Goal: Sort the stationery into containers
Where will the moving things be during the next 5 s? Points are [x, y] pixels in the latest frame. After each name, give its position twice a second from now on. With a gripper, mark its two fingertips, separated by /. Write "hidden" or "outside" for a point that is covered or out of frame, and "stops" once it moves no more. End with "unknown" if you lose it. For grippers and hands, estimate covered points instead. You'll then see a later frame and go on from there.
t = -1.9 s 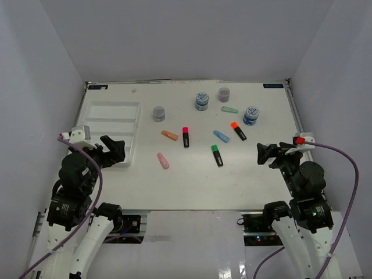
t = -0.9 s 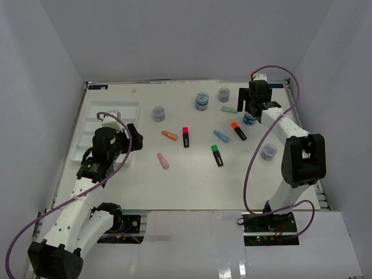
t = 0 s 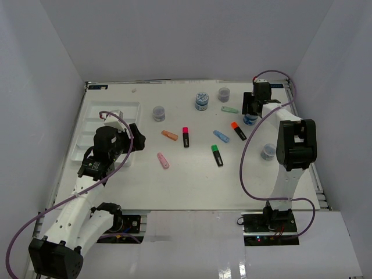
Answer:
blue jar with patterned lid: [251, 116] [225, 119] [191, 150] [185, 163] [185, 163] [185, 163] [185, 163] [172, 144] [125, 118] [99, 104] [101, 107]
robot's left gripper: [127, 139]/[145, 137] [129, 140]/[147, 138] [130, 140]/[148, 139] [134, 140]/[151, 139] [159, 142]/[175, 144] [178, 155]/[196, 160] [179, 159]/[193, 163] [164, 139]/[179, 140] [100, 102]/[113, 96] [90, 106]/[101, 99] [92, 110]/[106, 101]
robot's right gripper: [246, 111]/[259, 111] [231, 113]/[245, 110] [181, 155]/[191, 144] [177, 165]/[190, 152] [203, 150]/[221, 139] [223, 158]/[242, 152] [224, 159]/[243, 153] [222, 160]/[241, 154] [216, 168]/[233, 160] [212, 173]/[228, 164] [211, 175]/[226, 165]

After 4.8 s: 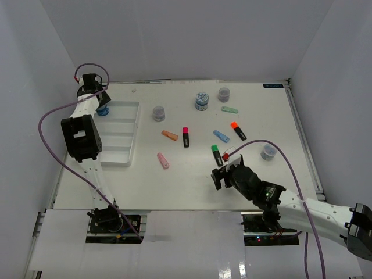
blue jar with patterned lid: [202, 101] [202, 101] [202, 101] [202, 101] [202, 101] [202, 109] [200, 133] [192, 156] [190, 162] [190, 162] [183, 153]
robot's left gripper: [94, 109]/[105, 102] [94, 106]/[108, 97] [122, 113]/[140, 110] [132, 134]/[150, 134] [135, 135]/[152, 135] [136, 136]/[152, 136] [137, 137]/[153, 137] [138, 139]/[155, 139] [161, 146]/[177, 148] [182, 155]/[199, 161] [182, 157]/[195, 162]
robot's right gripper: [211, 175]/[227, 165] [207, 154]/[224, 145] [199, 104]/[216, 96] [191, 96]/[205, 88] [194, 99]/[208, 92] [197, 104]/[207, 98] [187, 142]/[197, 132] [182, 164]/[191, 151] [199, 150]/[215, 137] [224, 154]/[243, 148] [226, 154]/[246, 148]

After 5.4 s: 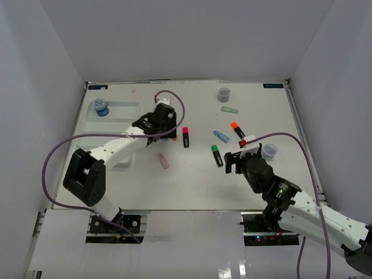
blue jar with patterned lid: [165, 130] [135, 117] [116, 108] stops
clear plastic jar: hidden hidden [159, 113] [159, 113] [159, 113] [159, 113] [159, 113] [158, 113] [155, 109] [111, 130] [90, 146]
robot's left gripper: [158, 132]/[172, 132] [114, 102]/[127, 97] [109, 110]/[124, 104] [136, 98]/[153, 95] [154, 112]/[171, 113] [153, 110]/[170, 110] [151, 105]/[167, 105] [151, 112]/[165, 112] [150, 110]/[162, 109] [98, 125]/[110, 119] [80, 153]/[89, 143]
robot's right gripper: [225, 156]/[244, 150] [223, 158]/[241, 151] [222, 159]/[240, 152] [221, 159]/[240, 152] [221, 159]/[239, 152] [221, 159]/[239, 152] [220, 160]/[238, 152] [220, 160]/[238, 152] [220, 160]/[238, 152] [219, 160]/[236, 152] [217, 162]/[234, 153]

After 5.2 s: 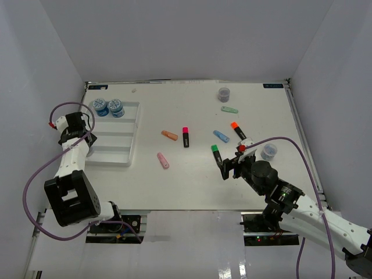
clear plastic jar: [269, 152] [269, 152] [269, 152] [269, 152] hidden [269, 152] hidden hidden hidden [185, 163] [182, 164]
robot's left gripper: [79, 153]/[88, 143] [77, 156]/[86, 145] [78, 157]/[87, 146] [79, 157]/[91, 143] [112, 129]/[129, 123] [130, 136]/[148, 136] [129, 136]/[147, 136] [129, 136]/[147, 136] [129, 137]/[147, 136] [131, 138]/[149, 137] [138, 141]/[155, 142]
robot's right gripper: [217, 162]/[234, 153] [217, 162]/[234, 153] [216, 163]/[233, 154] [218, 161]/[236, 152] [251, 143]/[271, 147] [265, 147]/[283, 155] [261, 149]/[277, 156] [259, 148]/[272, 152] [202, 152]/[213, 146] [179, 166]/[187, 157] [179, 166]/[191, 151]

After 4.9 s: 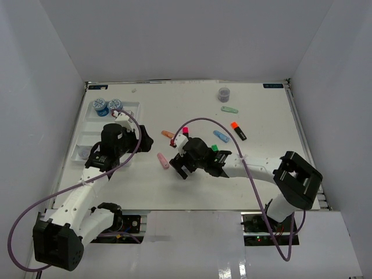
clear plastic jar: [182, 164] [182, 164] [182, 164] [182, 164] hidden hidden [102, 150] [102, 152] [101, 154] [101, 154] hidden
robot's left gripper: [136, 140]/[153, 140] [158, 145]/[175, 148] [173, 155]/[191, 160] [177, 161]/[191, 166] [163, 154]/[176, 156] [103, 143]/[115, 137] [97, 151]/[109, 143] [98, 155]/[109, 148] [92, 159]/[104, 150] [92, 152]/[107, 140] [117, 137]/[135, 132]
robot's right gripper: [176, 170]/[188, 155] [210, 152]/[228, 143] [226, 153]/[245, 148] [227, 153]/[246, 149] [227, 154]/[246, 149] [226, 155]/[244, 149] [225, 156]/[244, 151] [225, 157]/[243, 151] [225, 157]/[243, 152] [224, 157]/[242, 151] [232, 115]/[251, 114]

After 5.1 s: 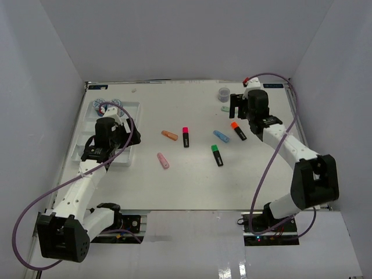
clear plastic jar: [224, 95] [224, 95] [224, 95] [224, 95] [224, 99] [207, 132] [189, 160] [187, 159] [187, 159] [187, 158] [186, 156]
robot's left gripper: [121, 138]/[139, 134] [124, 138]/[142, 135] [125, 139]/[143, 136] [125, 139]/[143, 136] [126, 139]/[143, 136] [128, 139]/[145, 137] [134, 140]/[151, 139] [156, 148]/[173, 149] [175, 150]/[193, 154] [179, 156]/[194, 159] [177, 155]/[190, 158]
robot's right gripper: [230, 108]/[249, 106] [215, 96]/[230, 90] [217, 99]/[231, 94] [217, 96]/[232, 91] [217, 96]/[227, 92] [192, 124]/[201, 115] [181, 163]/[190, 150] [193, 151]/[207, 137] [226, 153]/[246, 148] [229, 154]/[248, 151] [229, 154]/[248, 151]

